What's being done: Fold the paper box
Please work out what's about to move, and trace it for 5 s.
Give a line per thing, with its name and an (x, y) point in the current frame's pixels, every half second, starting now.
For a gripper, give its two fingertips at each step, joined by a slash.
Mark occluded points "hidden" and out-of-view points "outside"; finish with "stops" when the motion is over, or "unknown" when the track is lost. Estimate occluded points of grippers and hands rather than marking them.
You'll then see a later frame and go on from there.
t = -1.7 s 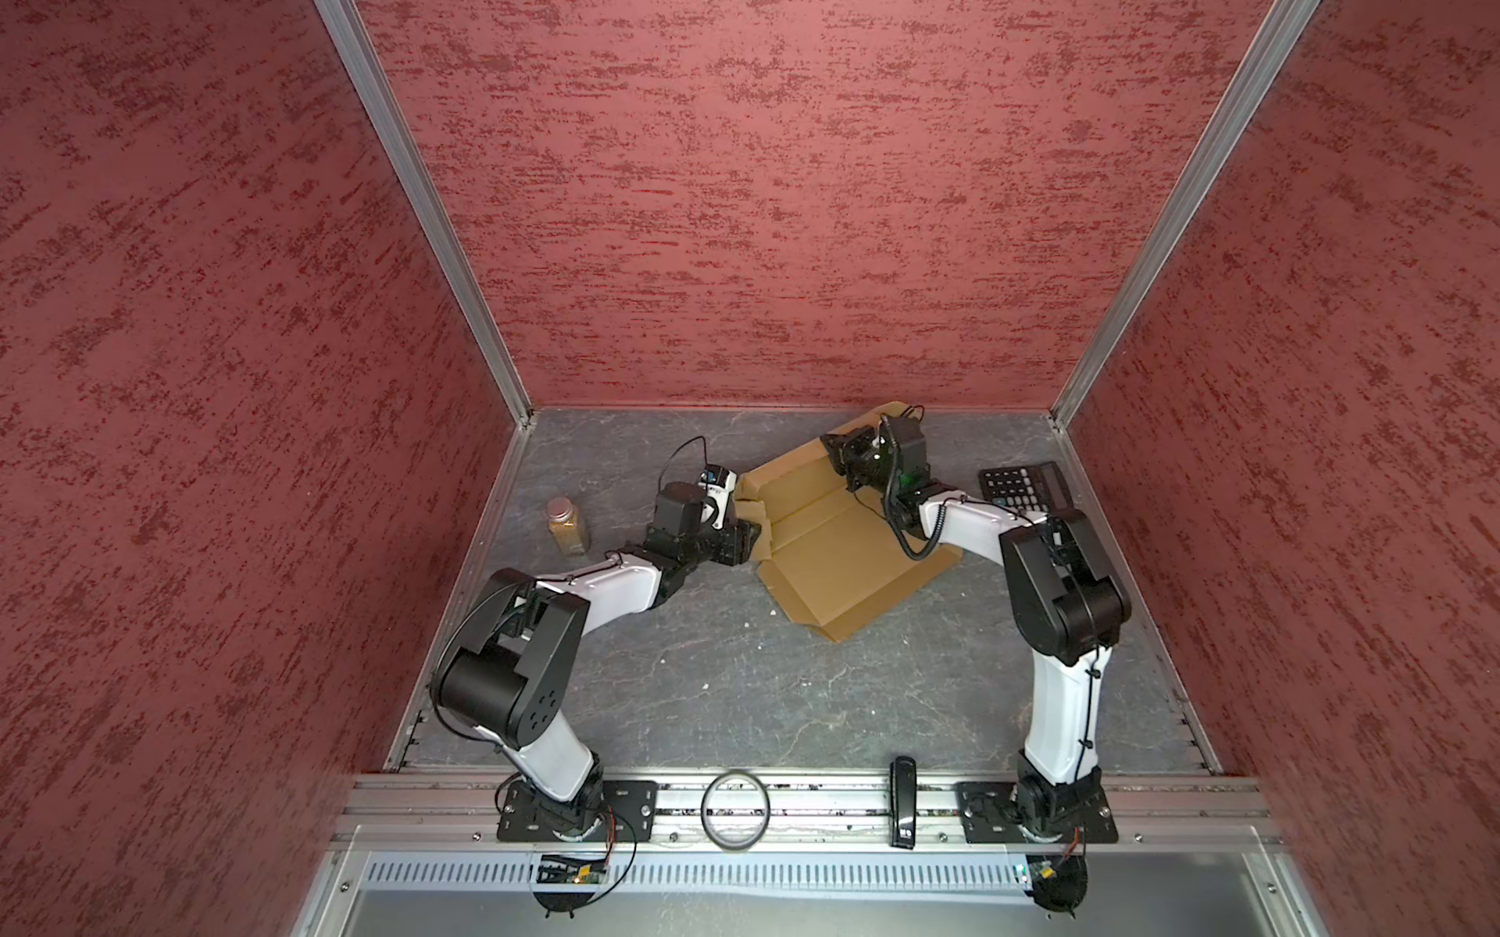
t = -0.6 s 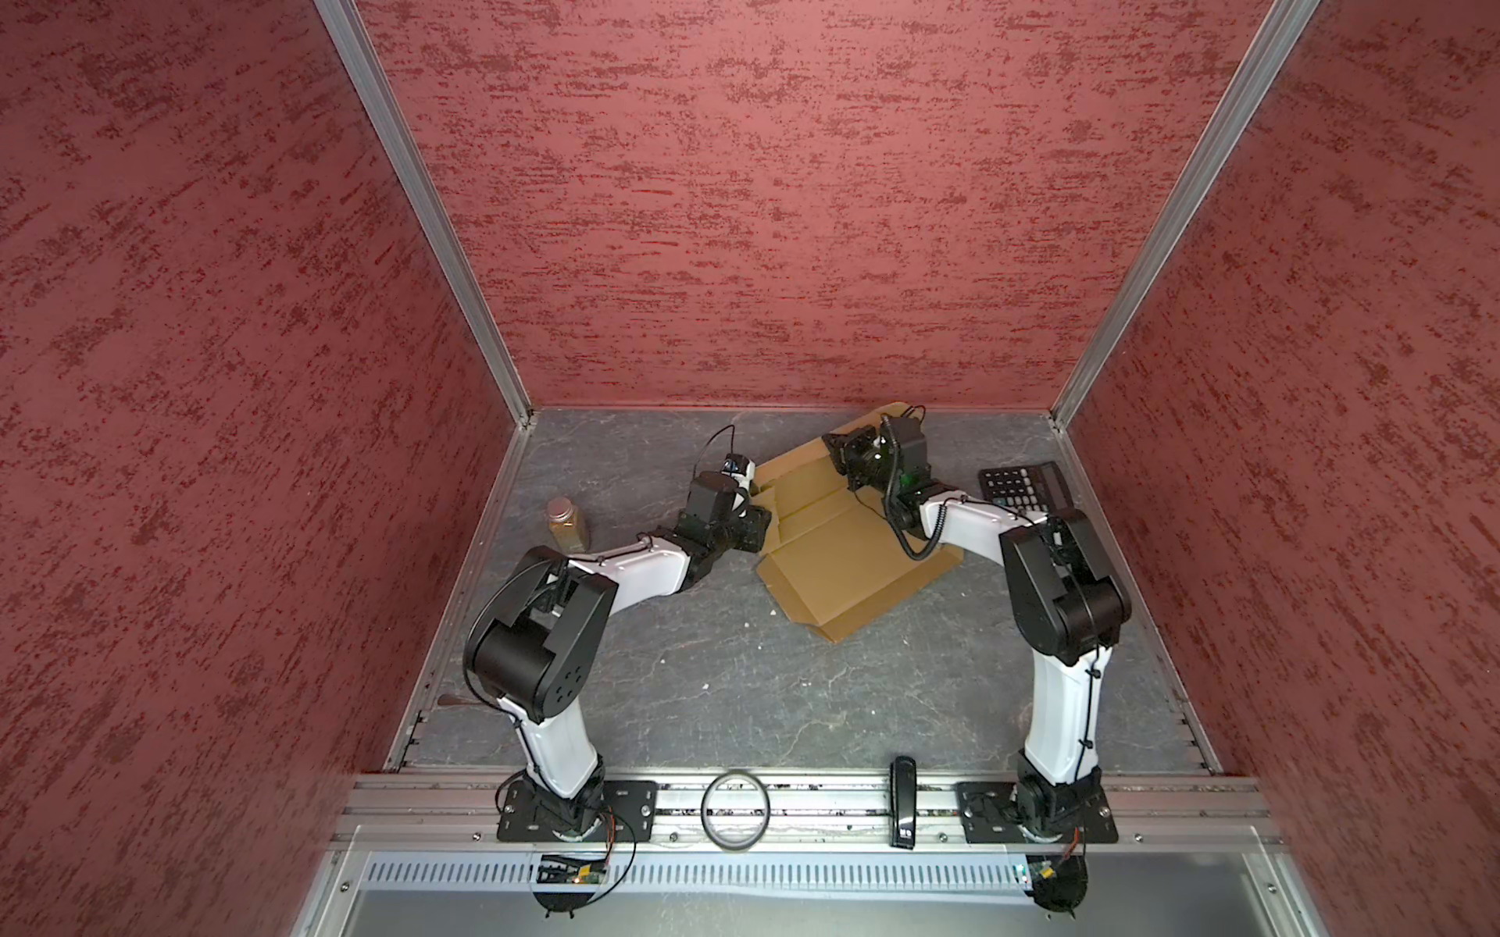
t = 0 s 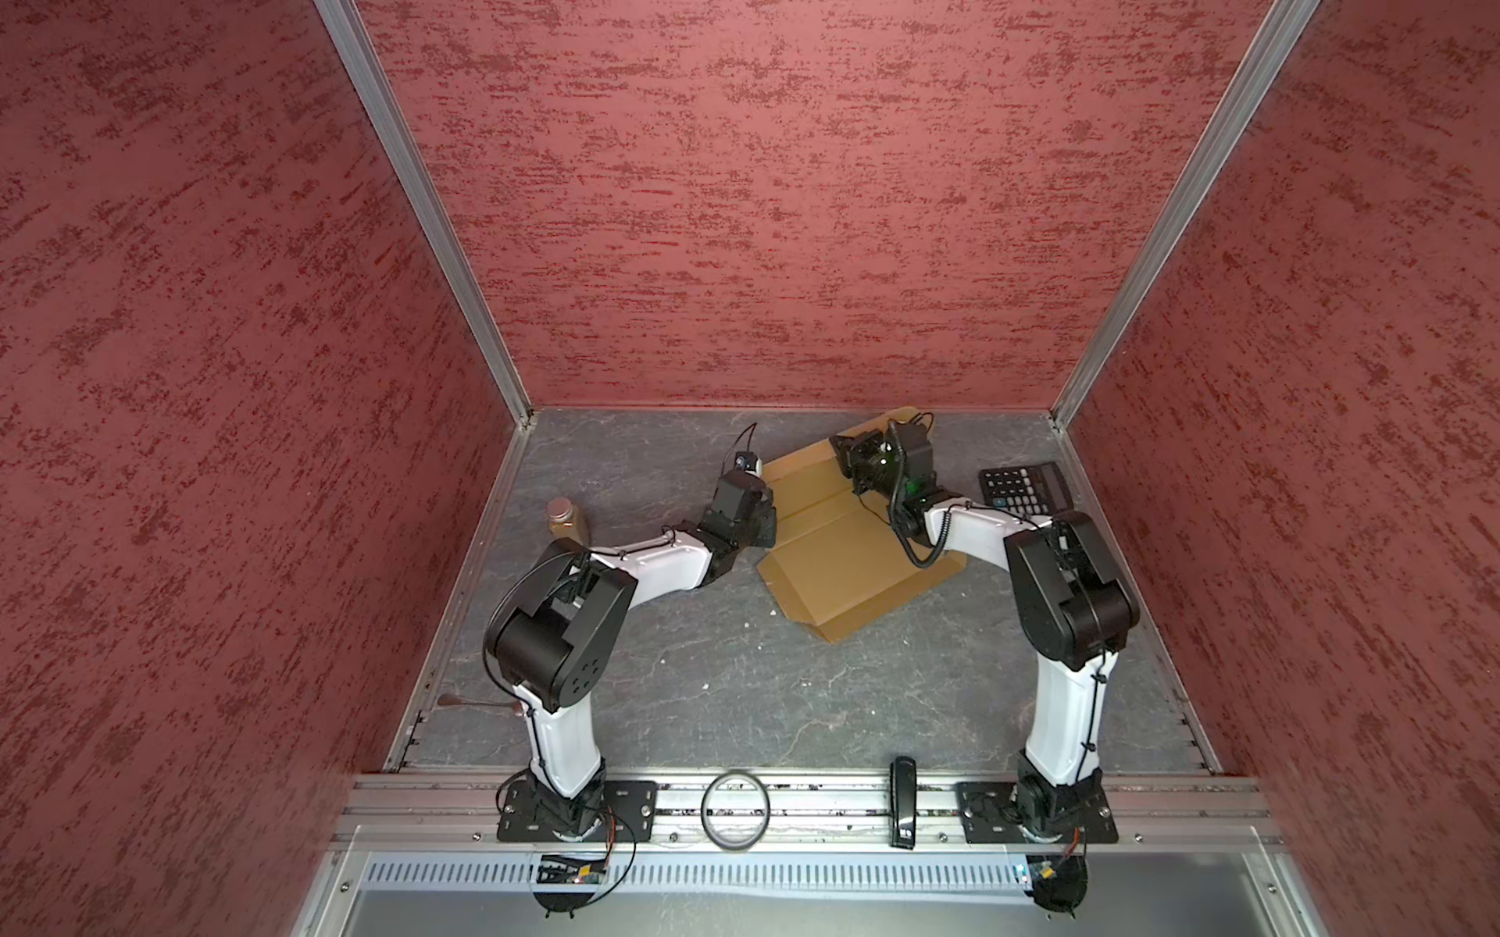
brown cardboard box: (853, 532) (855, 534) (853, 538) (845, 549) (840, 552) (836, 553) (833, 555) stops
robot's left gripper: (754, 509)/(769, 511) (757, 508)/(765, 508) (757, 508)/(758, 509) (751, 508)/(753, 508) (742, 514)/(743, 514) (735, 512)/(736, 512) (740, 505)/(741, 506) (740, 507)/(741, 507) (727, 506)/(743, 506) (720, 500)/(743, 500) (717, 497)/(735, 497)
robot's right gripper: (833, 439)/(834, 439) (839, 440)/(839, 441) (840, 443)/(840, 447) (836, 450)/(840, 470) (860, 459)/(870, 473) (820, 447)/(825, 450) (800, 459)/(805, 461) (795, 456)/(801, 458) stops

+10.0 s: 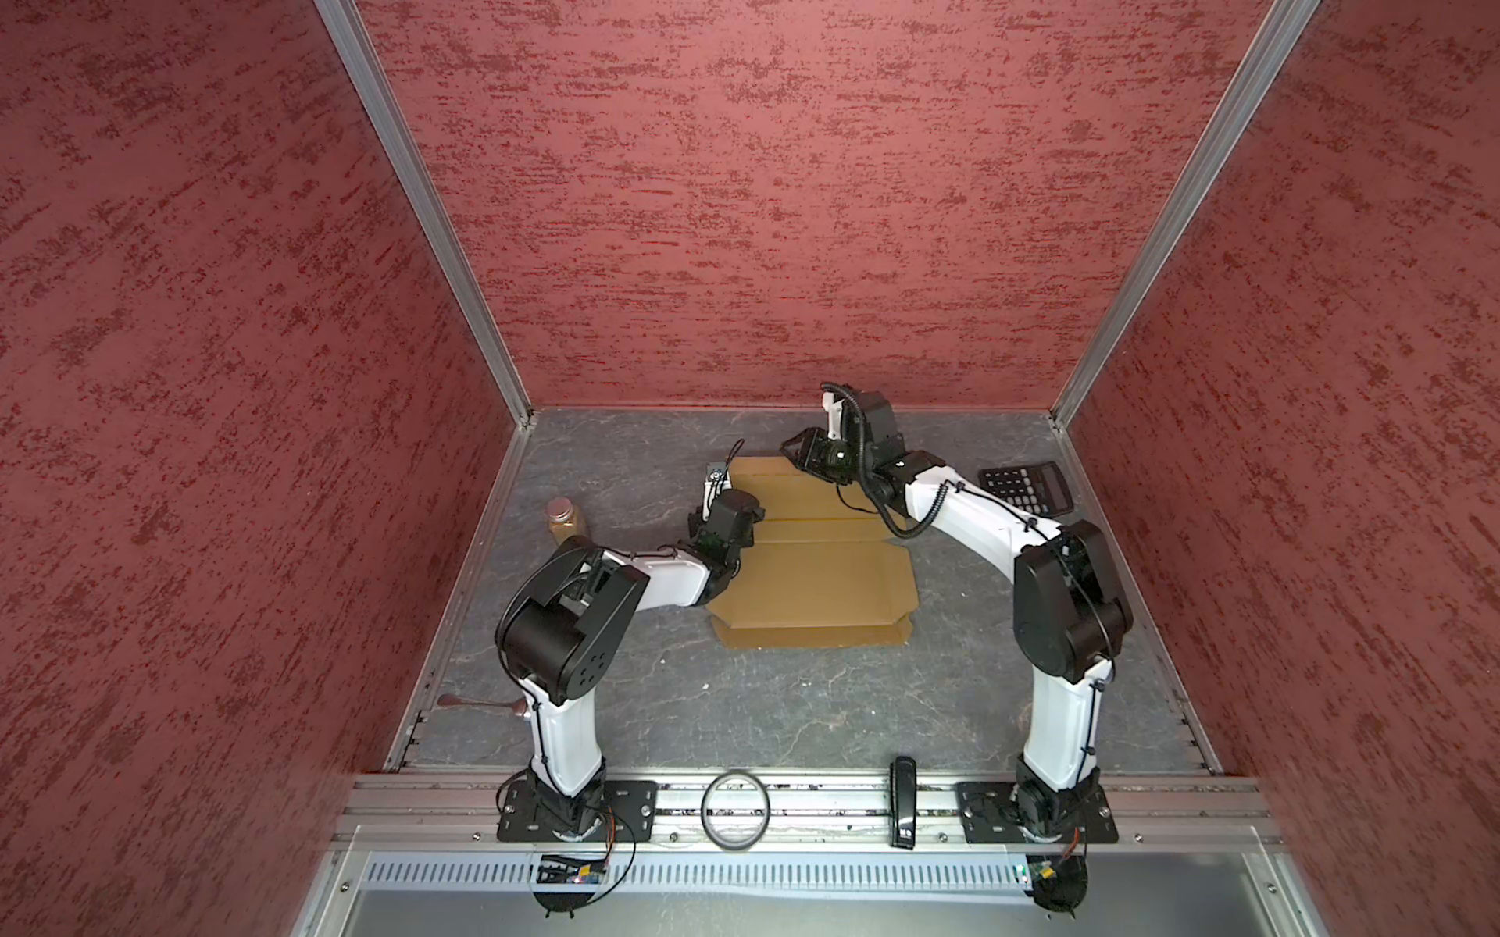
robot's right gripper: (783, 446)/(796, 452) (784, 447)/(796, 453) (794, 446)/(808, 452) (868, 430)/(890, 438) (876, 450)/(902, 459) (875, 463)/(902, 473) (865, 462)/(890, 472) (864, 462)/(882, 472) (870, 469)/(901, 485) (907, 491)/(912, 493) (909, 509)/(913, 511)

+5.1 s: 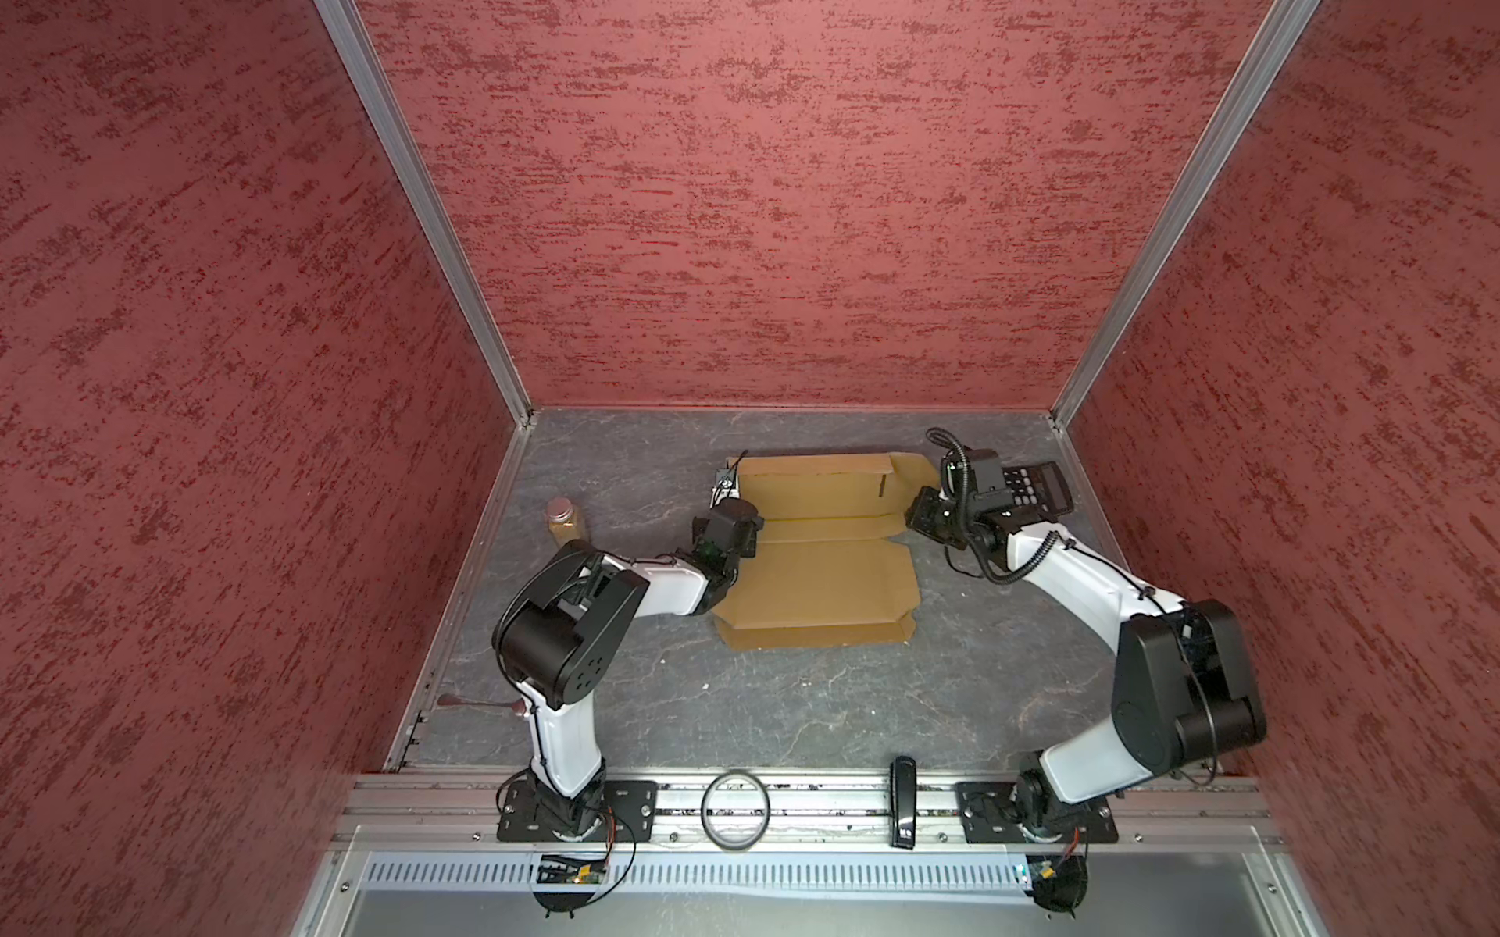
robot's right gripper: (911, 512)/(914, 514) (918, 516)/(920, 517) (920, 516)/(922, 516) (909, 517)/(921, 523) (906, 520)/(923, 528) (893, 523)/(912, 531) (875, 526)/(900, 532) (881, 526)/(908, 533) (882, 530)/(911, 537) (880, 522)/(909, 529) (873, 510)/(900, 516)

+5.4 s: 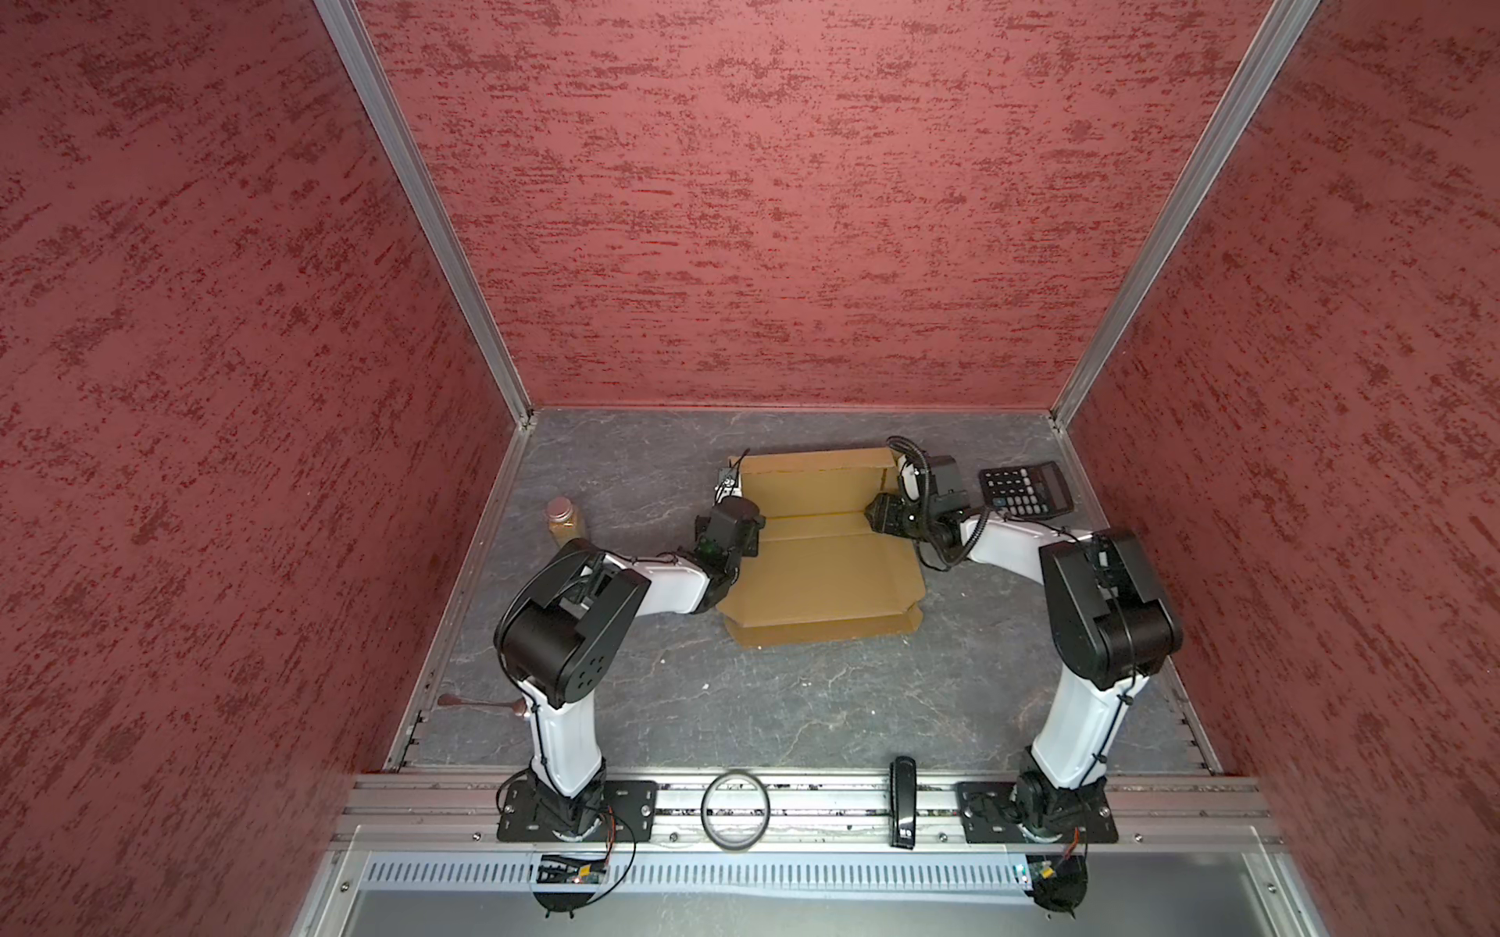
robot's right gripper: (867, 511)/(893, 516) (858, 514)/(884, 518) (873, 514)/(902, 518) (909, 547)/(909, 547) (909, 582)/(909, 582) (907, 579)/(908, 580) (923, 496)/(944, 501) (966, 454)/(992, 465) (934, 455)/(954, 472) (924, 451)/(937, 465) (918, 469)/(936, 479)

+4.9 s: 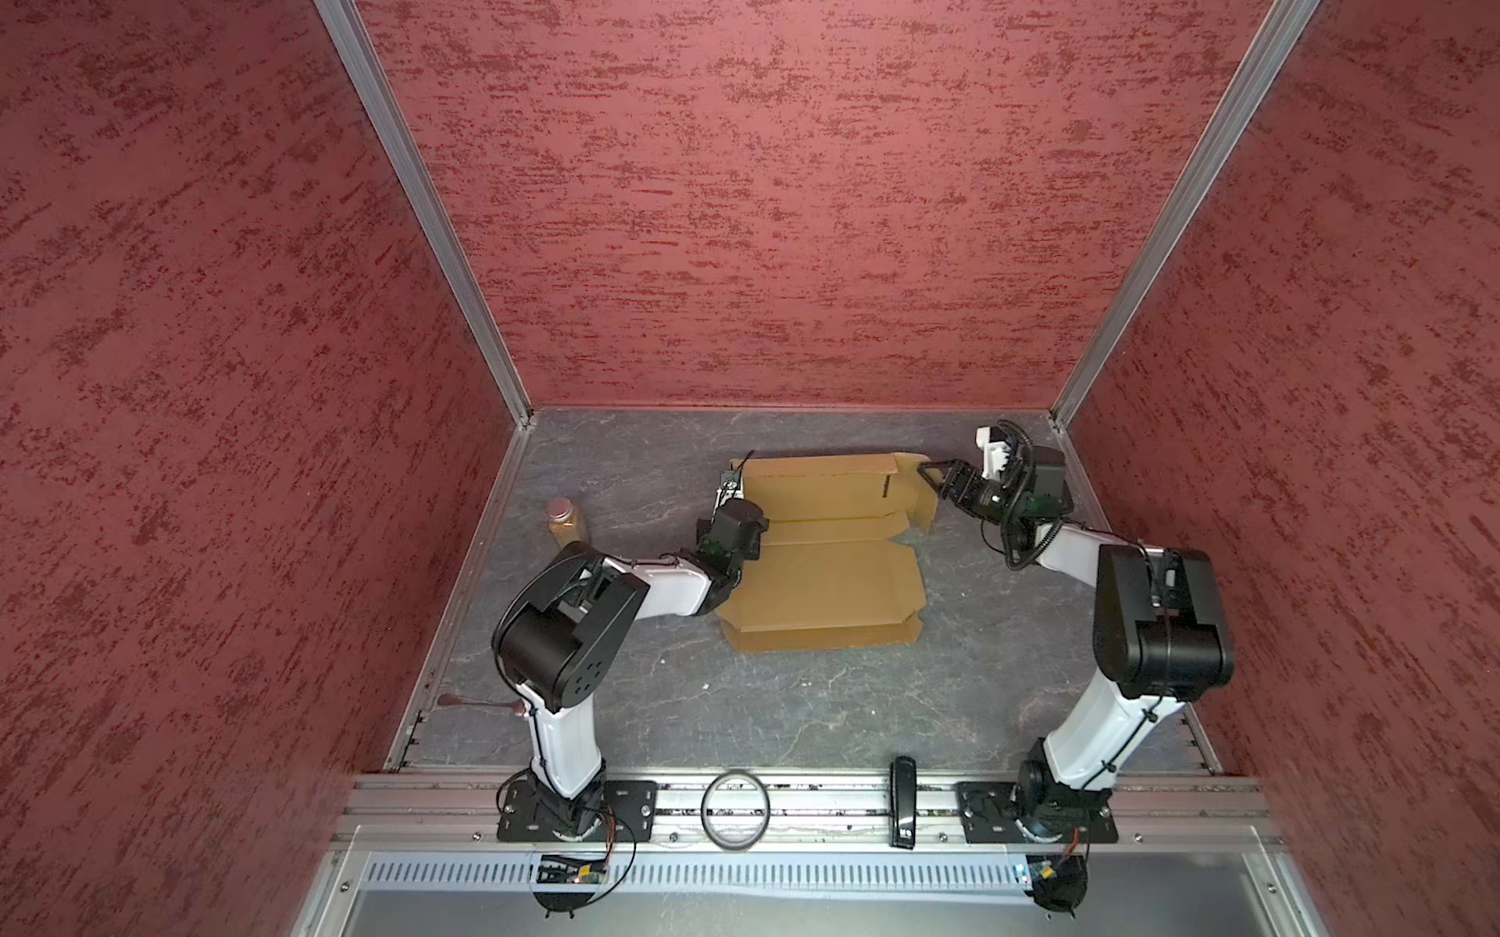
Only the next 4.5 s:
robot's right gripper: (920, 466)/(937, 478) (913, 486)/(929, 492) (921, 492)/(926, 494) (916, 496)/(921, 498) (905, 501)/(909, 502) (896, 517)/(900, 517) (896, 520)/(905, 521) (893, 520)/(910, 522) stops

